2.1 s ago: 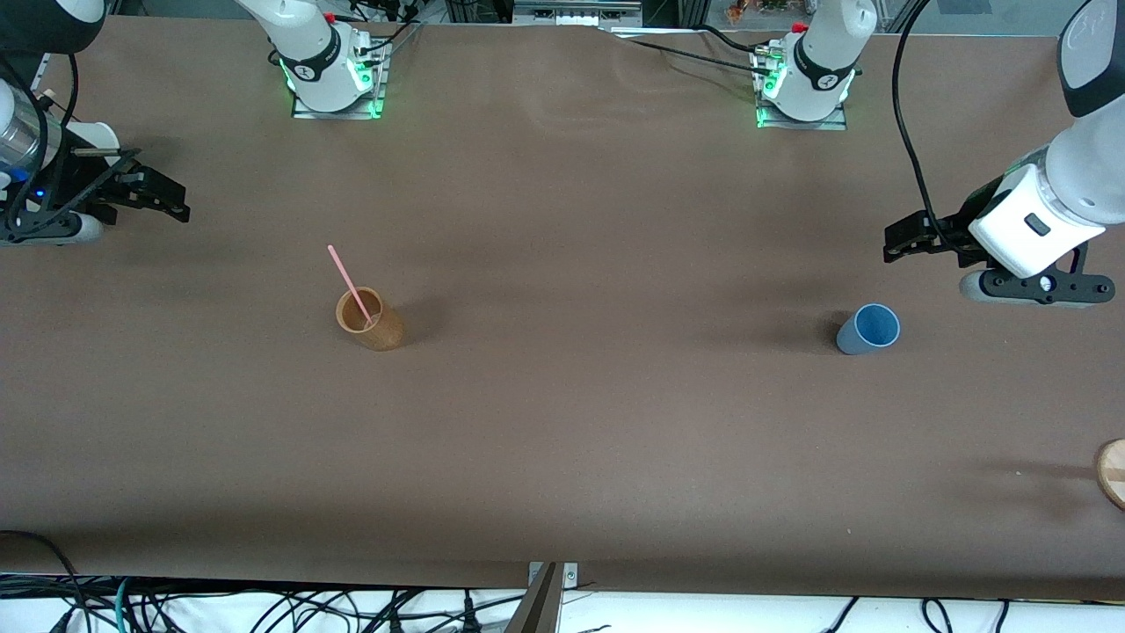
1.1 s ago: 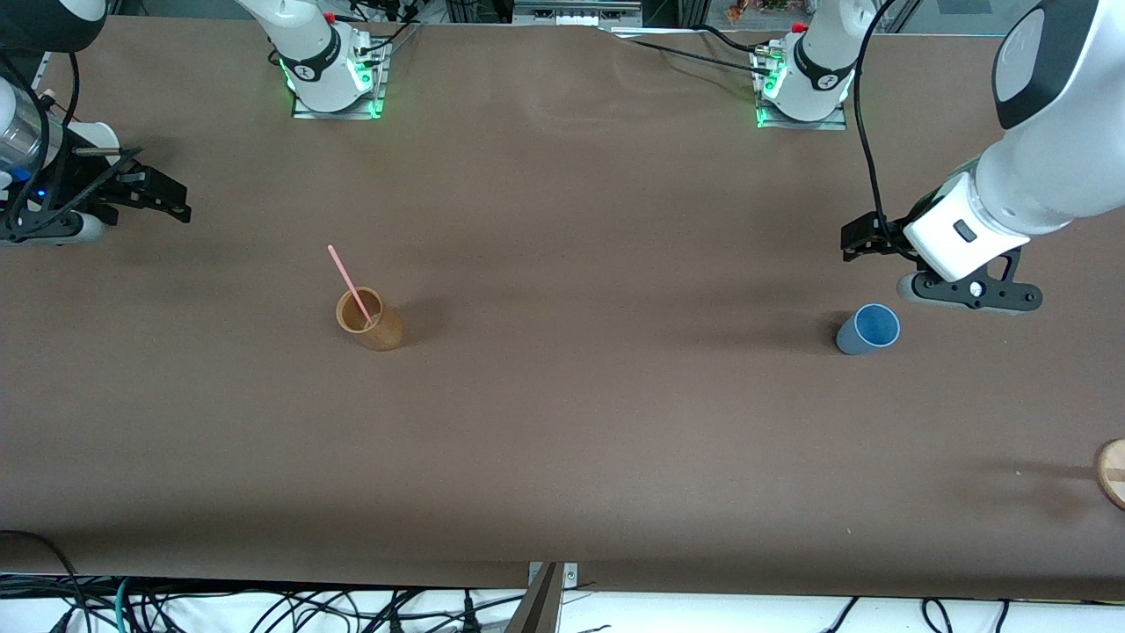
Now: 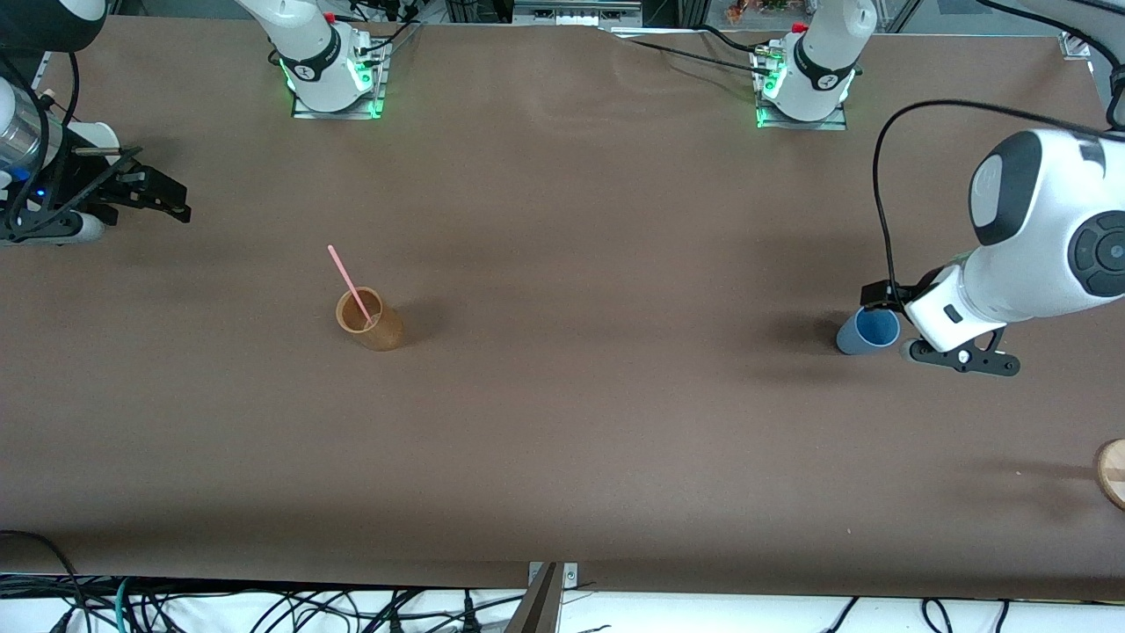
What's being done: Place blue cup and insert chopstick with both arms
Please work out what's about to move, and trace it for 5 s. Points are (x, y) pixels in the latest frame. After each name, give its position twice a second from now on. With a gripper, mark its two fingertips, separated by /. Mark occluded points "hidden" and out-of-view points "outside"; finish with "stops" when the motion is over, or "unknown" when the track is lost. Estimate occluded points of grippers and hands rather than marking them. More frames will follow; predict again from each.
blue cup: (867, 329) (867, 329) (867, 329) (867, 329) (867, 328) (869, 326) (851, 327) (763, 325) (654, 310) (612, 310) (571, 311)
robot's left gripper: (869, 303)/(929, 313) (898, 311)/(951, 322) (882, 323)/(930, 332) (875, 328)/(923, 337) (865, 327)/(906, 334) (880, 330)/(887, 332) (886, 330)/(888, 331) (775, 326)/(778, 326) (662, 302)/(666, 302) (605, 298)/(608, 297) (583, 305)/(585, 304)

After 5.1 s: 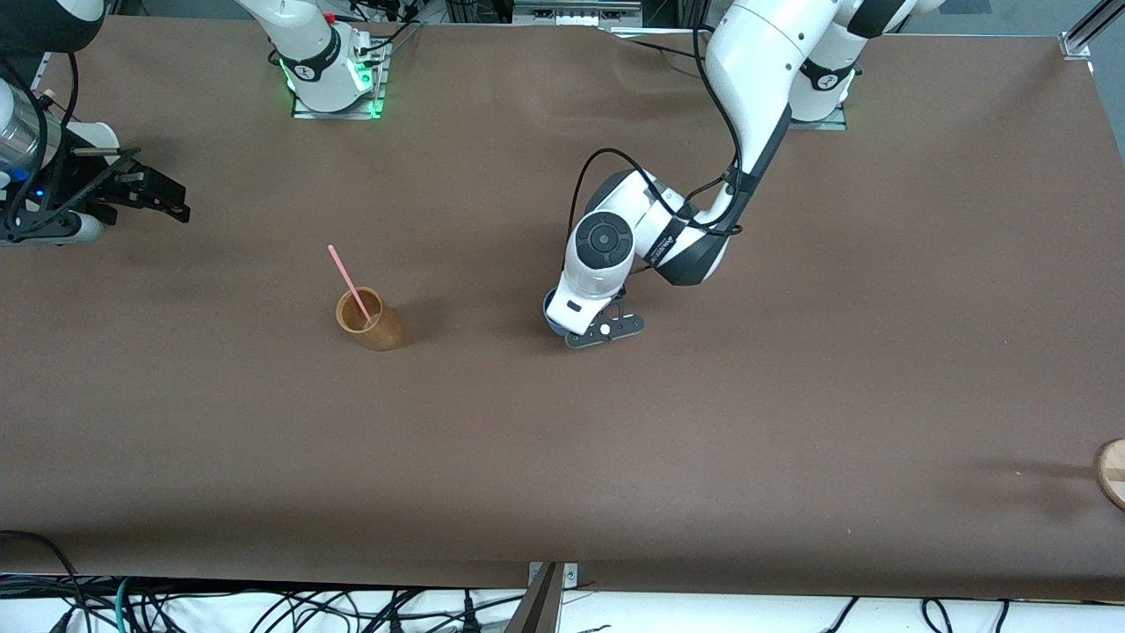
pink chopstick: (353, 290) (353, 290) (353, 290) (353, 290) (353, 290) (353, 290) (353, 290) (353, 290) (353, 290) (342, 277) (330, 264)
robot's left gripper: (582, 305)/(585, 304) (570, 313)/(596, 307) (580, 322)/(631, 315) (635, 311)/(692, 303) (756, 282)/(822, 284) (862, 262)/(932, 269) (874, 247)/(944, 253) (899, 243)/(969, 250) (915, 244)/(984, 252) (908, 244)/(976, 252) (905, 248)/(973, 257)
robot's right gripper: (117, 218)/(184, 216) (117, 218)/(184, 216) (117, 218)/(184, 216) (117, 218)/(184, 216) (126, 217)/(193, 214) (233, 244)/(294, 231) (291, 276)/(341, 264) (321, 282)/(354, 274) (335, 280)/(351, 276) (341, 278)/(345, 277) (318, 251)/(323, 249)

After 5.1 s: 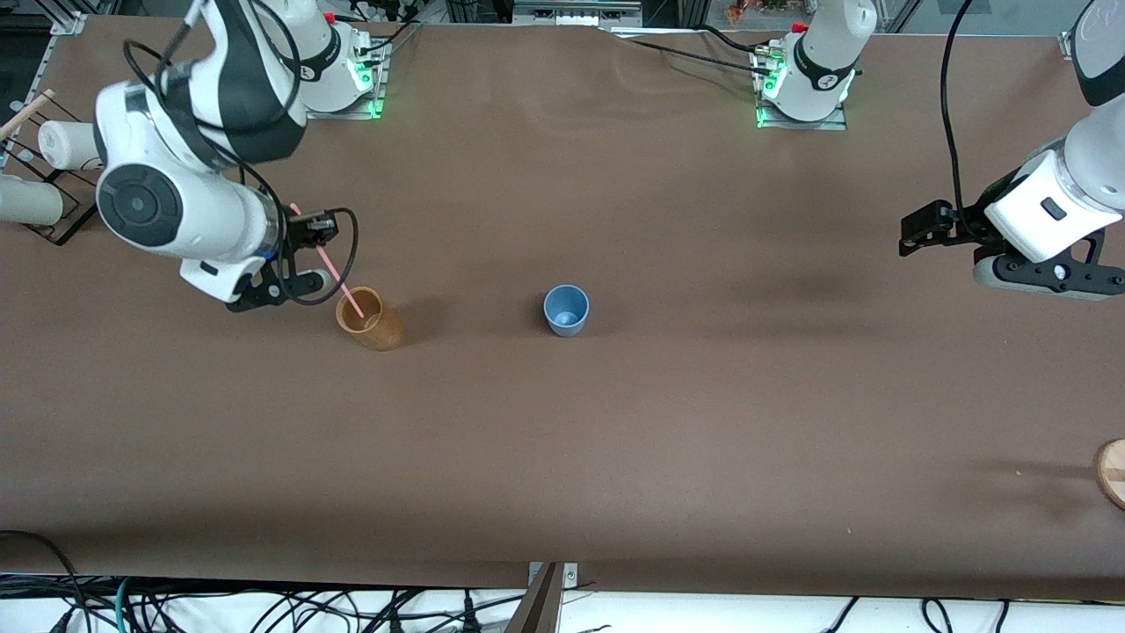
pink chopstick: (329, 262) (425, 234) (528, 243) (552, 255) (557, 267) (562, 278) (570, 281) stops
robot's right gripper: (314, 243)/(320, 241) (408, 201)/(414, 200) (531, 217)/(536, 218) (556, 239)/(561, 240) (555, 245)/(560, 246) (556, 255)/(563, 257) (522, 270)/(564, 276) (390, 287)/(446, 303) (231, 275)/(292, 280) (153, 239)/(217, 239) (124, 228)/(189, 228)

